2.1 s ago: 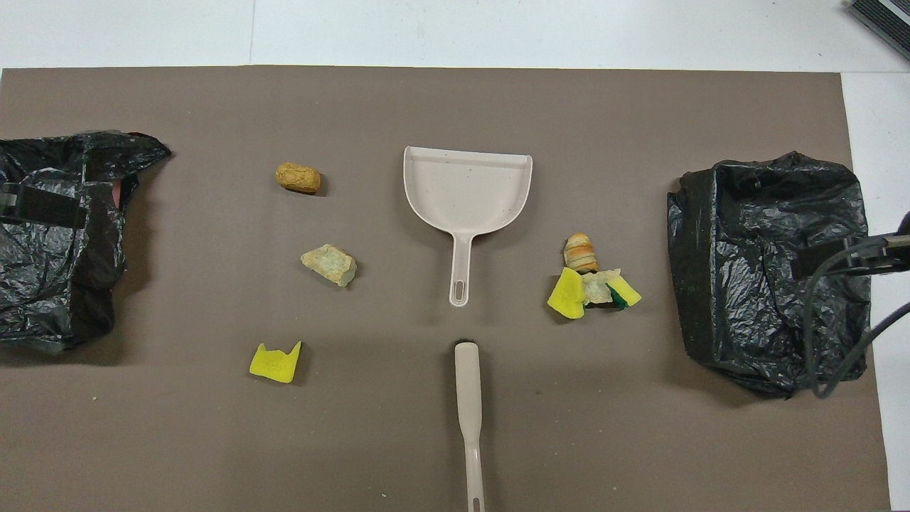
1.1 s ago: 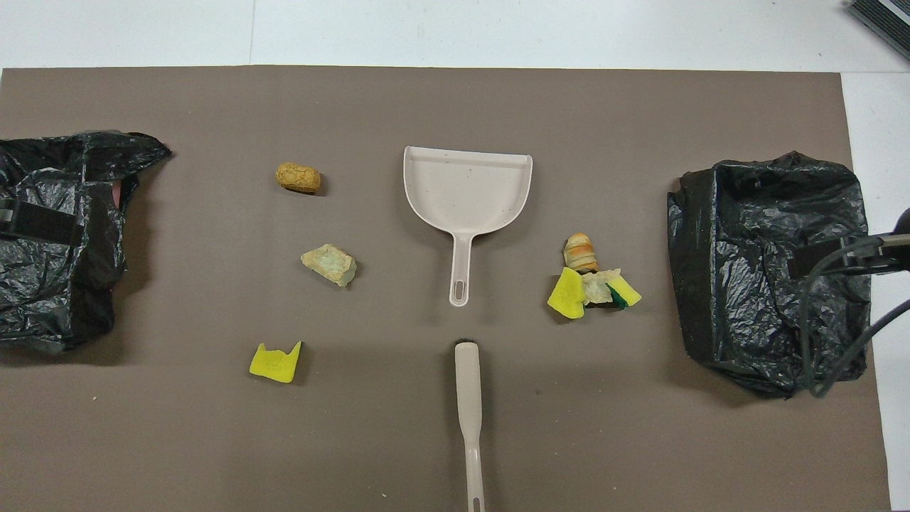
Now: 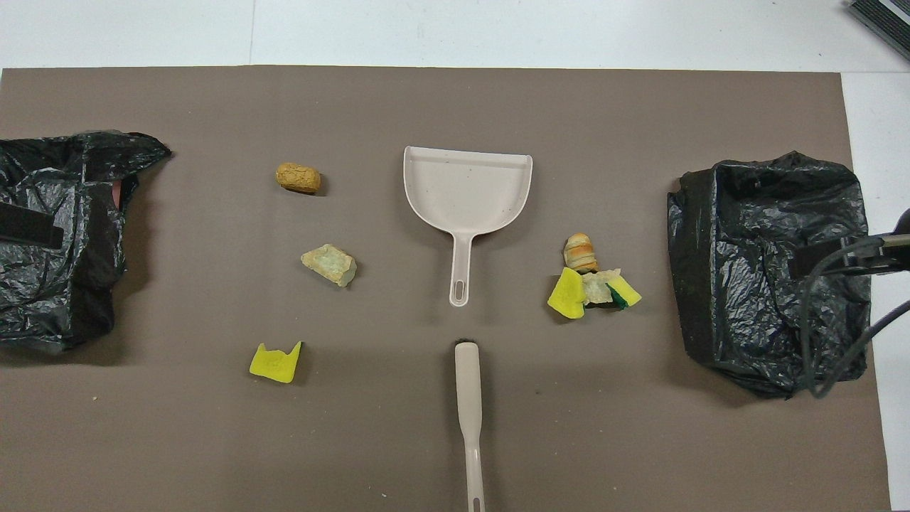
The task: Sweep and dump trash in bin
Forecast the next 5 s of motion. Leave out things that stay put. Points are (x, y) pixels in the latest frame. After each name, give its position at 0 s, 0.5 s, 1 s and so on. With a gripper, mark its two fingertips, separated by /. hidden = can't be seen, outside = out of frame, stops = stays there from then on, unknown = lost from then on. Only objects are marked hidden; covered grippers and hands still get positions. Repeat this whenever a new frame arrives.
beige hand brush: (469, 422) (469, 422) (469, 422) (469, 422) (469, 422) (469, 422) (467, 422) (459, 419) (390, 390) (304, 396) (269, 395)
robot's left gripper: (53, 237)/outside (130, 261)/(45, 252) (349, 341)/(279, 335) (445, 418)/(383, 414) (491, 465)/(434, 460) (497, 477)/(444, 474) (488, 466)/(451, 466) (461, 456)/(446, 457) (359, 417)/(343, 422) (292, 428)/(277, 437) (299, 432)/(288, 445)
robot's right gripper: (876, 264)/(796, 268) (876, 264)/(796, 268) (876, 263)/(796, 267) (875, 264)/(795, 268) (876, 264)/(796, 268) (874, 264)/(794, 268) (878, 265)/(798, 268) (877, 266)/(798, 269) (853, 260)/(776, 266) (675, 245)/(608, 246) (527, 264)/(470, 256)

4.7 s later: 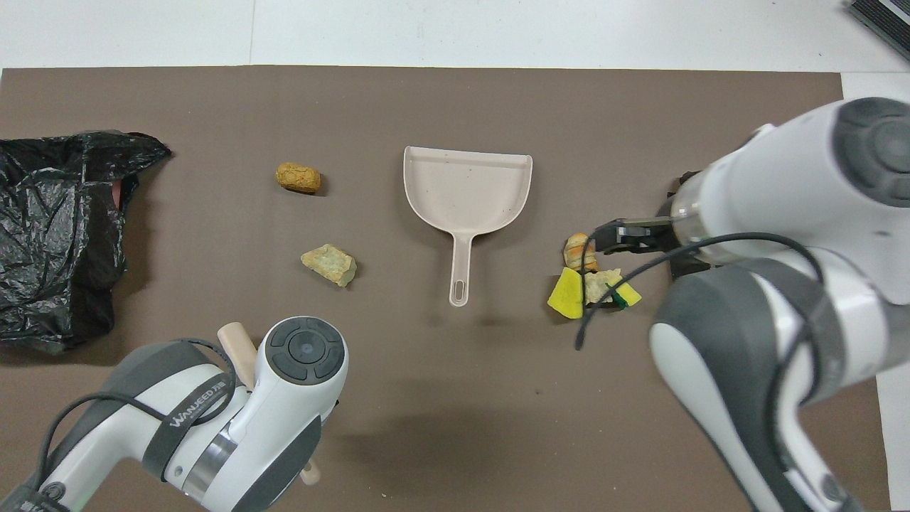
beige dustpan: (466, 199) (466, 199) (466, 199) (466, 199) (468, 198) (470, 202) (469, 212) (463, 231) (453, 258) (428, 279) (409, 288)
beige hand brush: (266, 398) (270, 393) (275, 371) (281, 314) (265, 311) (249, 307) (245, 300) (237, 291) (230, 287) (227, 289) (234, 284)
notched yellow sponge piece: hidden hidden (285, 340) (296, 288) (294, 282) stops
robot's left gripper: (286, 432)/(272, 443) (313, 421)/(303, 435) (316, 377)/(309, 391) (324, 321)/(315, 334) (284, 341)/(270, 349) (256, 343)/(240, 348) (259, 325)/(243, 329) (250, 317)/(235, 323) (249, 316)/(234, 321) (244, 315)/(229, 321) (271, 320)/(256, 321)
robot's right gripper: (615, 250)/(552, 246) (503, 270)/(448, 262) (489, 271)/(437, 264) (476, 268)/(454, 265) (486, 263)/(468, 263) (531, 272)/(515, 282) (531, 272)/(515, 282) (533, 275)/(518, 286) (533, 291)/(524, 306) (497, 300)/(491, 317) (487, 302)/(482, 319)

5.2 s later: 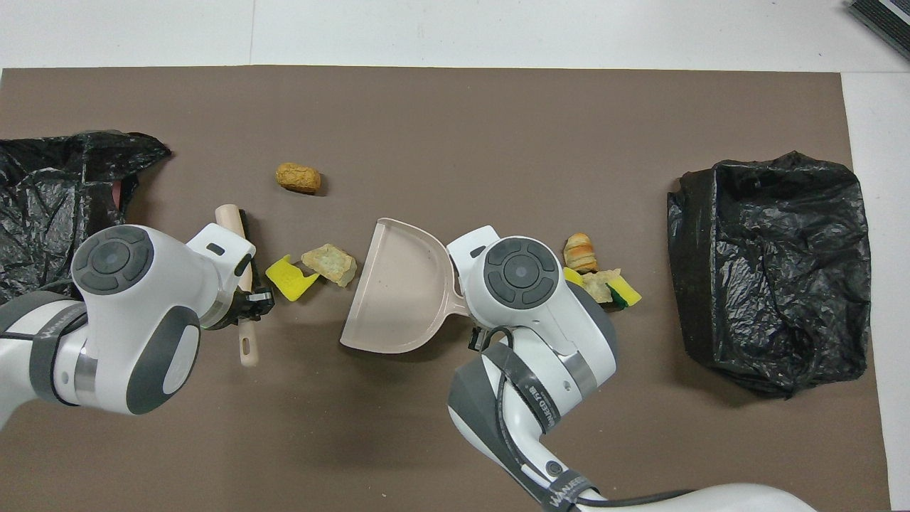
beige dustpan: (405, 290) (405, 290) (404, 285) (403, 280) (393, 271) (394, 269) (395, 269) (396, 269) (401, 267) (449, 249) (594, 218)
beige hand brush: (237, 282) (322, 308) (306, 290) (232, 215) (206, 170) (243, 190) (272, 232) (309, 281) (294, 279) (276, 287) (359, 371)
brown nugget: (299, 178) (299, 178) (299, 178) (299, 178) (299, 178) (308, 187) (334, 223) (369, 291) (378, 288) (422, 271) (560, 246)
pale foam chunk: (328, 265) (377, 266) (405, 263) (411, 262) (404, 253) (406, 250) (408, 250) (417, 252) (422, 250) (468, 233) (611, 202)
notched yellow sponge piece: (291, 279) (380, 296) (411, 301) (410, 299) (403, 291) (404, 289) (404, 288) (407, 289) (412, 287) (458, 270) (599, 243)
robot's left gripper: (291, 327)/(277, 326) (352, 362)/(337, 357) (295, 328)/(280, 323) (213, 246)/(199, 239) (196, 199)/(183, 191) (221, 228)/(212, 218) (254, 280)/(246, 269) (290, 317)/(280, 308) (267, 310)/(252, 306) (298, 360)/(281, 360) (383, 424)/(367, 426)
robot's right gripper: (487, 302)/(481, 319) (487, 302)/(481, 319) (487, 303)/(480, 319) (482, 303)/(474, 319) (474, 294)/(467, 311) (475, 296)/(467, 312) (476, 298)/(468, 314) (477, 299)/(469, 315) (489, 295)/(480, 310) (591, 261)/(580, 278) (717, 247)/(707, 264)

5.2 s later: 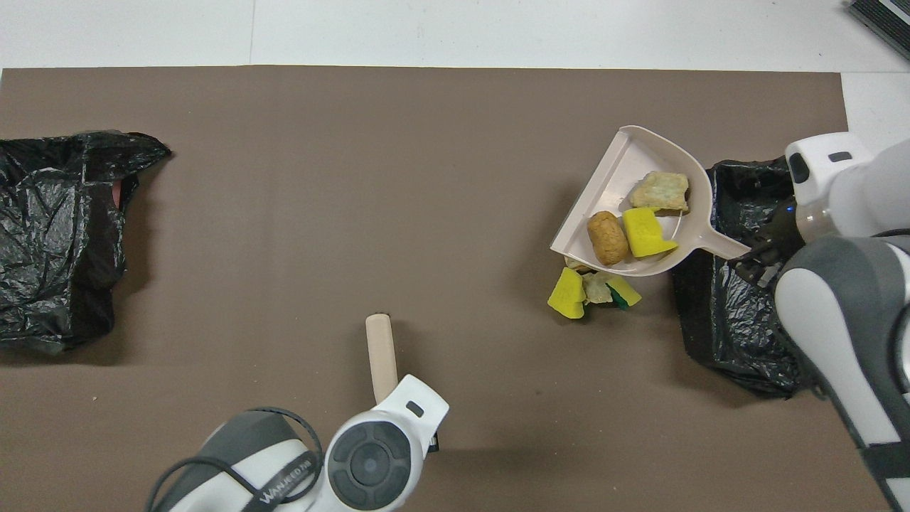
beige dustpan: (643, 208) (676, 213) (816, 268) (838, 291) (838, 290) (848, 290) (827, 276) (702, 232) (646, 221) (550, 204) (459, 193)
beige hand brush: (387, 400) (406, 419) (426, 439) stops
brown nugget: (607, 238) (641, 243) (788, 306) (806, 325) (790, 326) (739, 334) stops
pale foam chunk: (660, 192) (692, 196) (824, 244) (833, 257) (803, 259) (758, 274) (764, 272) (764, 272) (764, 272) hidden (764, 272)
notched yellow sponge piece: (647, 233) (680, 237) (826, 291) (845, 304) (824, 303) (771, 317) hidden (801, 304) hidden hidden (801, 304)
robot's left gripper: (404, 447)/(389, 450) (435, 487)/(420, 488) (435, 482)/(420, 483) (445, 455)/(397, 457) (385, 354)/(327, 352) (276, 284)/(207, 275) (103, 235)/(11, 222) (81, 219)/outside (73, 243)/outside (64, 250)/outside (67, 249)/outside
robot's right gripper: (755, 246)/(745, 263) (854, 259)/(848, 278) outside outside outside outside outside (799, 288)/(780, 307) (620, 295)/(598, 300) (501, 268)/(481, 267) (437, 269)/(418, 268)

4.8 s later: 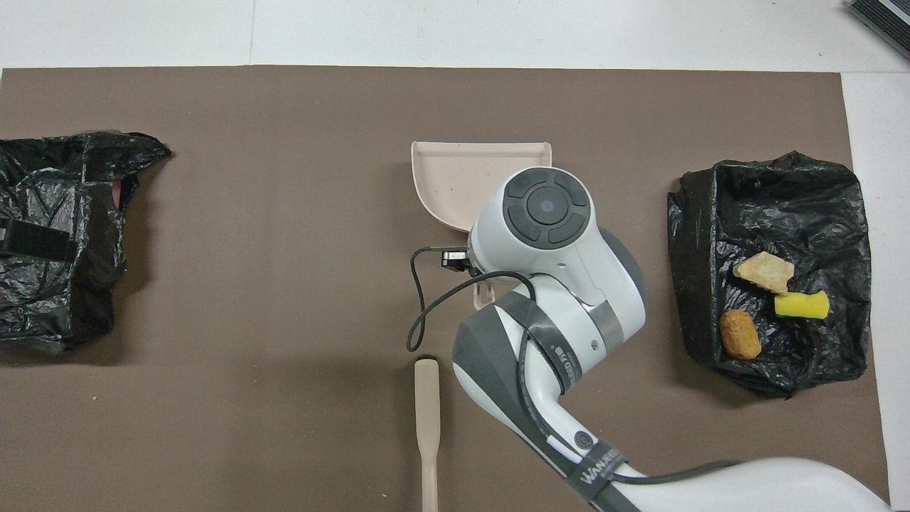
beige dustpan: (482, 193) (435, 196) (422, 202) stops
beige hand brush: (428, 435) (428, 435) (428, 435) (428, 435) (428, 435) (428, 435) (428, 436) (427, 441) (459, 429) (565, 357) (655, 302)
robot's left gripper: (65, 250)/outside (75, 249)/outside (73, 249)/outside (77, 251)/outside (161, 244)/(77, 229) (328, 242)/(261, 231) (421, 253)/(364, 246) (442, 270)/(389, 263) (440, 276)/(390, 270) (431, 276)/(399, 272) (418, 277)/(401, 273)
robot's right gripper: (452, 269)/(433, 267) (430, 267)/(412, 266) (443, 277)/(388, 276) (451, 386)/(389, 388) (467, 471)/(407, 478) (461, 487)/(406, 497) (455, 494)/(419, 501) (445, 502)/(429, 505) (516, 483)/(499, 485) (604, 407)/(587, 408) (692, 346)/(676, 350)

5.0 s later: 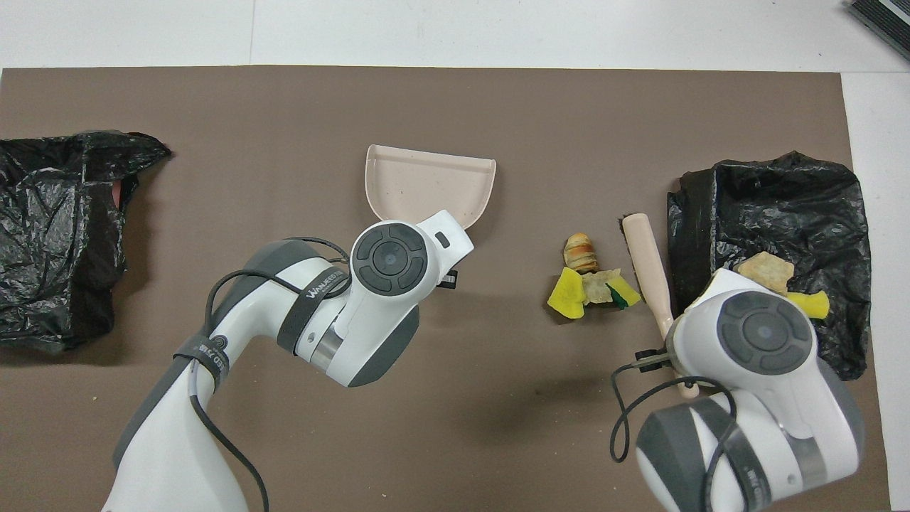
beige dustpan: (427, 201) (421, 208) (399, 245) (408, 274) (423, 297) (411, 297) (402, 297) (381, 291) (255, 268) (174, 253) (13, 222)
beige hand brush: (658, 300) (668, 295) (648, 308) (594, 326) (514, 341) (474, 335) (512, 354) (508, 394) (451, 406) (437, 412) (442, 421)
striped bread roll: (580, 253) (580, 253) (580, 253) (555, 258) (483, 269) (419, 264) (405, 263) (388, 257) (265, 233) (181, 218) (8, 185)
yellow and green sponge wedge: (567, 294) (567, 294) (567, 294) (520, 304) (428, 314) (389, 308) (373, 304) (355, 298) (228, 281) (147, 273) hidden
pale foam chunk: (599, 286) (599, 286) (597, 286) (553, 299) (468, 313) (419, 300) (409, 303) (391, 298) (270, 279) (190, 266) (23, 239)
yellow and green sponge strip: (623, 292) (623, 292) (620, 294) (573, 310) (491, 323) (437, 314) (416, 338) (397, 335) (278, 315) (201, 300) (36, 276)
robot's left gripper: (417, 277)/(399, 273) (338, 295)/(324, 282) (319, 299)/(313, 281) (327, 307)/(325, 289) (333, 319)/(331, 301) (322, 314)/(321, 296) (304, 306)/(304, 287) (246, 288)/(247, 269) (120, 287)/(118, 267) outside outside
robot's right gripper: (694, 345)/(677, 349) (687, 351)/(672, 356) (646, 366)/(632, 370) (598, 382)/(584, 386) (524, 394)/(510, 396) (483, 391)/(469, 392) (538, 427)/(521, 430) (511, 474)/(493, 476) (452, 470)/(436, 470) (443, 477)/(427, 478) (463, 462)/(408, 466)

